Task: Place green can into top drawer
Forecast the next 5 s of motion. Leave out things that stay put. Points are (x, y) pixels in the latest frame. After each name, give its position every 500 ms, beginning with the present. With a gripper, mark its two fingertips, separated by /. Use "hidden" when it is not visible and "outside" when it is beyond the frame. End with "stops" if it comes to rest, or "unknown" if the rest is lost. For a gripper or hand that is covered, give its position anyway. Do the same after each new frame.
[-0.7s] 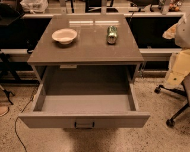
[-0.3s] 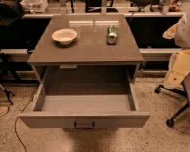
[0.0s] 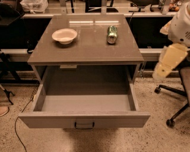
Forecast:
gripper with yellow fingers: (156, 77)/(161, 31) (136, 53)/(149, 15) (126, 41)/(146, 10) (120, 36)/(146, 12) (114, 31)/(146, 13) (105, 27)/(138, 17) (96, 22)/(130, 20) (95, 22)/(129, 21) (94, 24)/(128, 24) (94, 29)/(125, 29) (97, 33)/(121, 33)

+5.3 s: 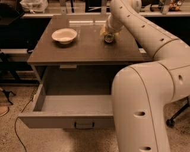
green can: (109, 34) (112, 30) (117, 26) (120, 31) (120, 32) (120, 44) (118, 67) (115, 75) (107, 83) (95, 90) (86, 91)
gripper with yellow fingers: (101, 35)/(117, 35) (105, 32)/(119, 31) (111, 31)/(122, 26) (114, 35)/(124, 30) (114, 37)/(123, 31) (115, 50)/(123, 42) (115, 74)/(120, 65) (112, 81)/(117, 73) (105, 90)/(109, 81) (93, 96)/(98, 88) (84, 97)/(89, 89)

